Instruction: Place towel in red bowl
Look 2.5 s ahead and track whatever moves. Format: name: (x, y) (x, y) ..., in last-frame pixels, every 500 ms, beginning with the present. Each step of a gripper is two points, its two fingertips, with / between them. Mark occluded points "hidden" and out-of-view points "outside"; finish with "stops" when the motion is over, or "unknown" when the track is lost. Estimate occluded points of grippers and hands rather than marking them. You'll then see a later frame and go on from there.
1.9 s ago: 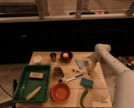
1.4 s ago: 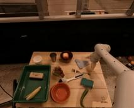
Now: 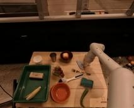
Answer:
grey folded towel: (82, 65) (82, 64) (83, 63) (83, 62) (84, 62) (84, 61)
robot's right gripper: (84, 66)/(83, 65) (84, 66)/(84, 66) (85, 66)/(85, 66) (86, 62)/(85, 62) (88, 62)/(87, 61) (87, 61)/(87, 61)

